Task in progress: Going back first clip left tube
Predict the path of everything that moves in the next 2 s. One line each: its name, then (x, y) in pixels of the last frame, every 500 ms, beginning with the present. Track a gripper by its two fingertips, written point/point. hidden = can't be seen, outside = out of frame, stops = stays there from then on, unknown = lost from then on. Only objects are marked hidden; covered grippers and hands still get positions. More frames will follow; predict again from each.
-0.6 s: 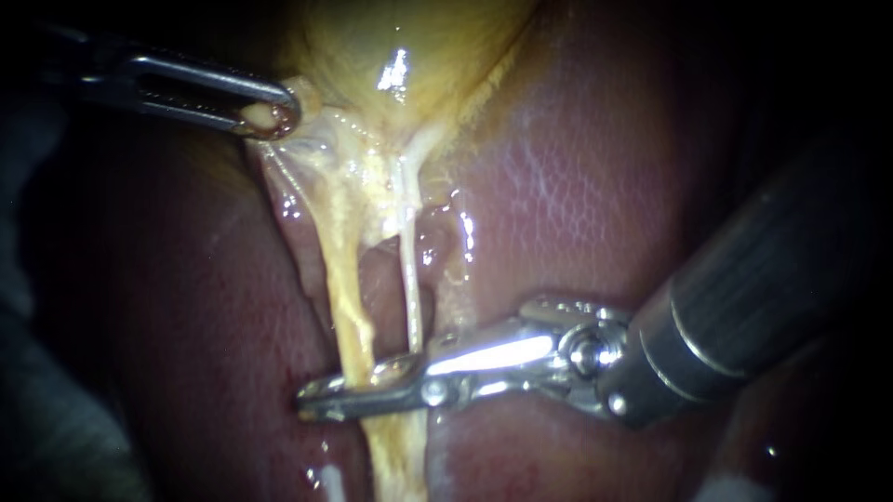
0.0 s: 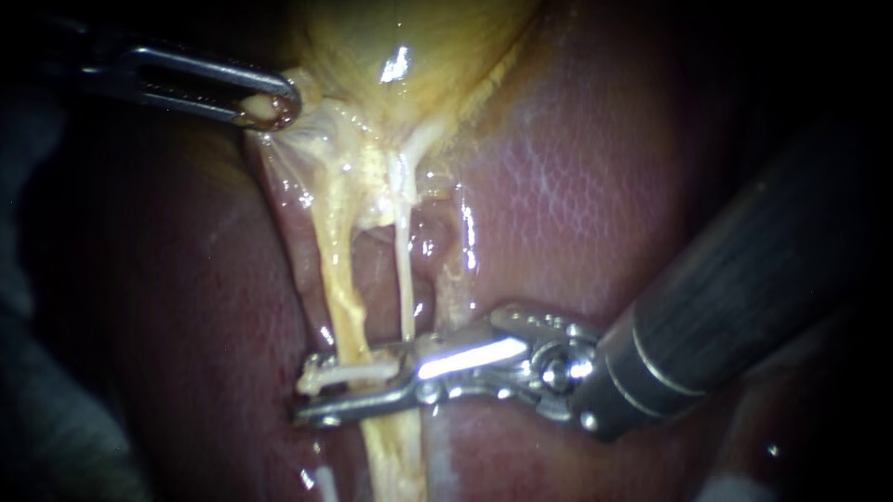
white surgical clip: (349, 375) (352, 367) (352, 367) (368, 375) (392, 388)
yellow gallbladder with tubes: (398, 109) (398, 109) (398, 109) (408, 118) (423, 131)
left gripper: (299, 102)/(292, 117) (299, 102)/(292, 117) (299, 102)/(292, 117) (325, 121)/(317, 135) (361, 148)/(353, 162)
right gripper: (306, 365)/(294, 416) (373, 322)/(375, 399) (468, 281)/(471, 373) (532, 253)/(536, 348) (536, 250)/(540, 343)

